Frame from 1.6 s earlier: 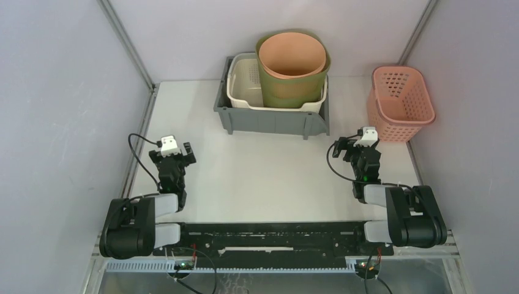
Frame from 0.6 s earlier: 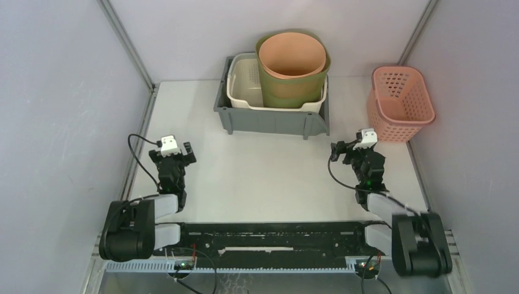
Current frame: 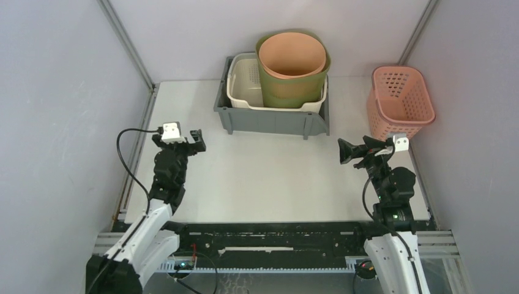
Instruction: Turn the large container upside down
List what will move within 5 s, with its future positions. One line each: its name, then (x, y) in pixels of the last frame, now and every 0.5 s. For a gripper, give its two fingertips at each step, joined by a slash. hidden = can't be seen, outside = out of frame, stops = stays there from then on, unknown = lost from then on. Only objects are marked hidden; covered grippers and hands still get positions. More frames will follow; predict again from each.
pink perforated basket: (398, 106) (398, 106) (398, 106) (398, 106) (398, 107) (395, 113) (390, 124) (362, 127) (331, 151) (300, 170) (265, 170)
robot's left gripper: (175, 132)/(199, 130) (195, 120)/(218, 116) (197, 139)/(214, 131) (203, 146)/(221, 138) (206, 148)/(224, 141) (204, 148)/(224, 142) (204, 150)/(224, 144) (217, 158)/(234, 156) (218, 161)/(235, 159) (213, 163)/(231, 160) (208, 165)/(227, 161)
robot's right gripper: (340, 138)/(363, 136) (333, 153)/(352, 155) (351, 121)/(373, 130) (374, 97)/(394, 109) (374, 101)/(392, 112) (369, 113)/(376, 116) (366, 120)/(367, 120) (342, 128)/(344, 128) (317, 161)/(318, 161) (288, 181)/(290, 181) (265, 178)/(266, 178)

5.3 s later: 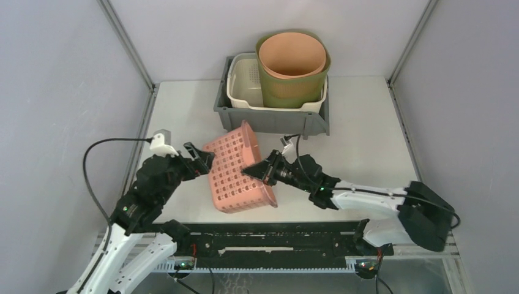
pink perforated basket: (239, 170) (221, 170) (231, 170) (244, 174) (241, 173) (239, 173) (246, 168) (261, 167) (287, 170) (298, 166) (299, 166)
robot's left gripper: (193, 159)/(213, 153) (177, 157)/(199, 150) (183, 154)/(205, 148) (189, 155)/(211, 149) (196, 166)/(216, 161) (205, 164)/(224, 158) (213, 158)/(232, 151) (236, 156)/(255, 152) (265, 154)/(286, 154) (280, 144)/(301, 147) (270, 131)/(292, 134)
robot's right gripper: (243, 170)/(244, 170) (231, 163)/(231, 164) (254, 176)/(254, 183) (273, 182)/(276, 195) (261, 172)/(276, 178) (276, 181)/(297, 180) (281, 182)/(302, 180) (284, 180)/(305, 178) (293, 180)/(314, 179) (301, 179)/(322, 179) (300, 180)/(321, 180)

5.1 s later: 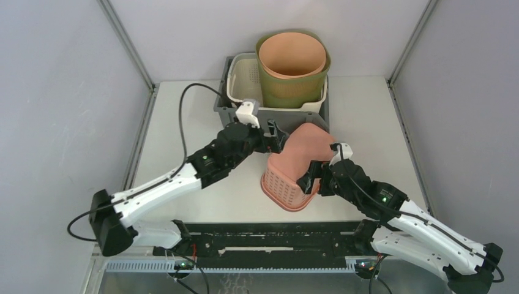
pink perforated basket: (299, 166) (297, 165) (298, 164) (312, 159) (329, 154) (347, 148) (354, 145) (363, 141) (372, 137) stops
robot's left gripper: (266, 131)/(288, 134) (222, 151)/(243, 151) (217, 161)/(237, 160) (214, 161)/(234, 160) (217, 163)/(237, 161) (221, 163)/(241, 162) stops
robot's right gripper: (299, 181)/(320, 180) (271, 197)/(291, 188) (250, 210)/(270, 196) (248, 182)/(268, 171) (279, 159)/(301, 154) (298, 138)/(320, 136) (290, 141)/(311, 137) (306, 150)/(328, 147) (320, 124)/(342, 125) (319, 120)/(343, 122) (347, 137)/(370, 147)

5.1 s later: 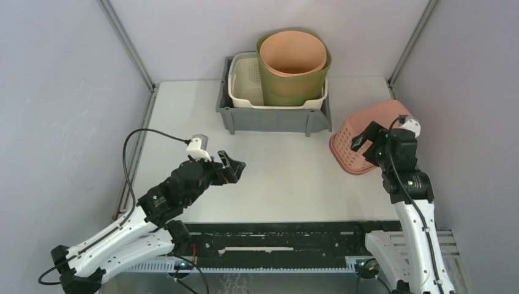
pink perforated basket: (374, 136) (374, 136) (374, 136) (374, 135) (374, 122) (374, 122) (374, 122) (373, 121) (370, 112) (369, 102) (367, 92)
robot's right gripper: (355, 139)/(376, 151) (358, 146)/(378, 160) (334, 150)/(354, 158) (336, 148)/(356, 156) (336, 129)/(354, 137) (342, 127)/(362, 136) (363, 143)/(377, 159) (361, 134)/(369, 151) (362, 124)/(368, 141) (360, 115)/(365, 132) (356, 103)/(362, 119)

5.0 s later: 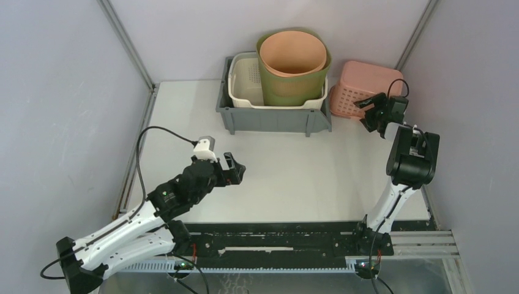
pink perforated basket: (367, 92) (365, 87) (365, 87) (365, 86) (366, 83) stops
robot's left gripper: (222, 168)/(243, 167) (223, 169)/(245, 168) (224, 168)/(245, 168) (225, 168)/(246, 167) (224, 169)/(246, 169) (225, 170)/(246, 171) (228, 173)/(250, 175) (231, 170)/(253, 171) (229, 168)/(250, 170) (228, 169)/(247, 171) (228, 176)/(246, 177)
robot's right gripper: (356, 103)/(361, 118) (359, 101)/(365, 117) (368, 111)/(376, 127) (374, 107)/(381, 123) (376, 101)/(383, 116) (380, 109)/(388, 125) (395, 96)/(404, 112) (389, 100)/(397, 116) (358, 104)/(371, 119) (319, 133)/(336, 141) (295, 163)/(313, 163)

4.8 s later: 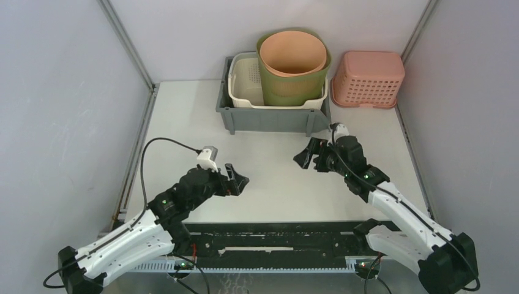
robot's left gripper: (228, 177)/(247, 178) (231, 181)/(248, 181) (224, 183)/(243, 183) (228, 181)/(248, 180) (232, 183)/(252, 182) (230, 192)/(248, 191) (228, 192)/(247, 193) (229, 189)/(248, 191) (229, 189)/(248, 190) (231, 184)/(251, 185) (229, 181)/(249, 182)
robot's right gripper: (296, 156)/(314, 158) (297, 171)/(312, 170) (296, 159)/(310, 162) (291, 161)/(308, 163) (290, 166)/(307, 171) (282, 192)/(300, 191) (278, 191)/(296, 190) (268, 187)/(286, 184) (267, 185)/(284, 181) (269, 178)/(286, 174) (269, 179)/(286, 174)

